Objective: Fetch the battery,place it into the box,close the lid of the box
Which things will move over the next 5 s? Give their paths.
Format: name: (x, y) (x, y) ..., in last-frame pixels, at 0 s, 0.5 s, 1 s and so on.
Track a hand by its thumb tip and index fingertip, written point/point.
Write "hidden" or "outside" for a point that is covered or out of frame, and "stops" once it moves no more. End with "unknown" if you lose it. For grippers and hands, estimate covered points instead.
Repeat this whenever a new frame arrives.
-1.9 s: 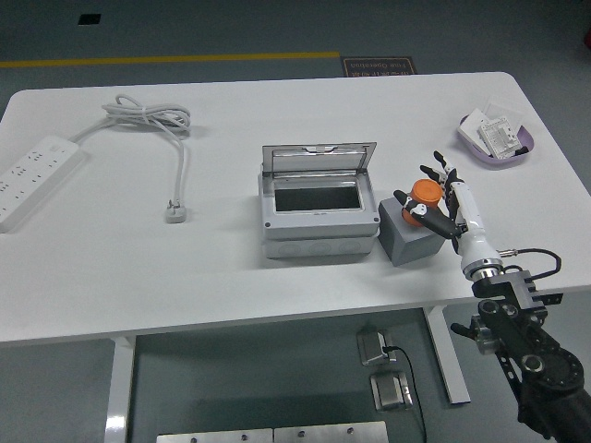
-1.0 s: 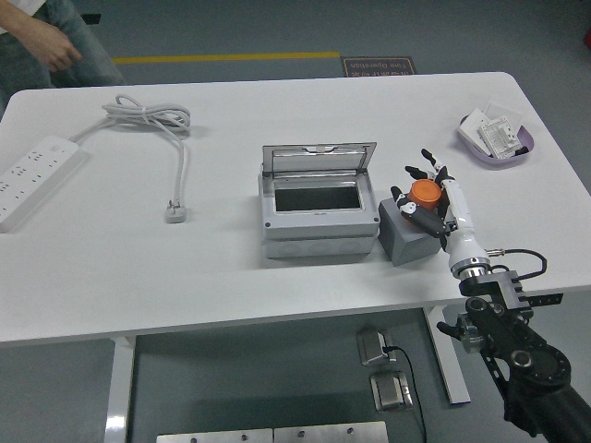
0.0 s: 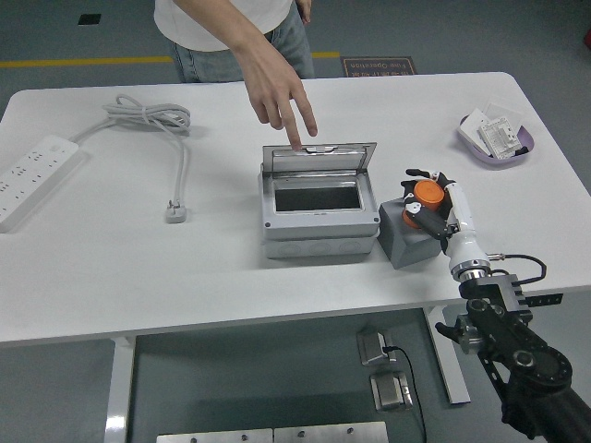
orange cylindrical battery: (423, 204) (425, 202) (404, 182) (357, 179) (335, 180) (329, 185) (326, 191) (327, 197) (328, 199) stops
black and white robot hand: (407, 196)/(407, 172) (409, 190)/(407, 173) (382, 170)/(378, 154) (330, 180)/(326, 156) (308, 186)/(302, 160) (301, 191)/(294, 168) (297, 197)/(291, 177) (291, 208)/(294, 187) (275, 210)/(288, 187) (260, 203)/(274, 174) (246, 198)/(259, 173)
human hand on the left: (313, 134)/(298, 150) (316, 129)/(302, 140) (324, 144)/(307, 154) (318, 144)/(305, 159) (315, 145)/(304, 161) (317, 147)/(304, 161) (318, 151)/(305, 162) (319, 159)/(305, 165) (319, 157)/(306, 164) stops
human hand on the right: (301, 15)/(306, 23) (380, 35)/(385, 50) (380, 57)/(383, 64) (374, 53)/(375, 60) (369, 54)/(372, 59) (369, 56)/(372, 61) (371, 58)/(374, 62) stops

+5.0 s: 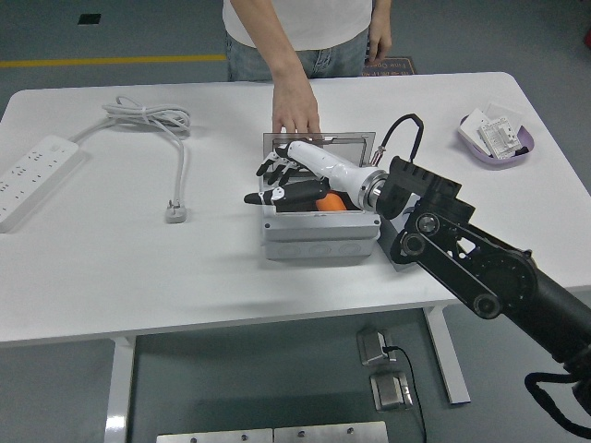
transparent hinged box lid: (318, 153) (318, 153) (317, 154) (316, 157) (316, 164) (315, 171) (315, 184) (315, 194) stops
black and white robot hand: (246, 198)/(259, 173) (290, 116)/(305, 102) (306, 126)/(324, 102) (299, 149)/(314, 119) (291, 168)/(306, 135) (283, 181)/(297, 141) (282, 195)/(295, 156) (299, 189)/(314, 152) (360, 144)/(380, 108) (441, 98)/(450, 71) (424, 129)/(387, 113)
human hand on the left: (319, 152)/(306, 163) (319, 162)/(306, 166) (319, 163)/(306, 166) (320, 149)/(306, 165) (320, 147)/(307, 162) (319, 146)/(307, 162) (320, 151)/(307, 162) (279, 103)/(265, 116) (166, 19)/(149, 35) (123, 61)/(114, 68) outside
human hand on the right: (371, 61)/(374, 66) (371, 59)/(374, 64) (370, 59)/(373, 64) (369, 58)/(371, 64) (368, 59)/(371, 64) (369, 58)/(372, 64) (371, 54)/(375, 59) (371, 49)/(377, 54) (346, 49)/(356, 54) outside outside

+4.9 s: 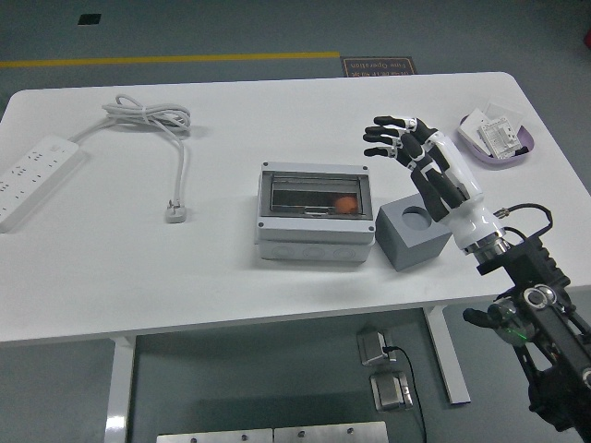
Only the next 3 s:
black and white robot hand: (404, 137)/(375, 120) (501, 98)/(437, 84) (563, 90)/(518, 82) (588, 94)/(577, 88) (585, 93)/(588, 88) (582, 93)/(587, 89) (579, 97)/(583, 92)

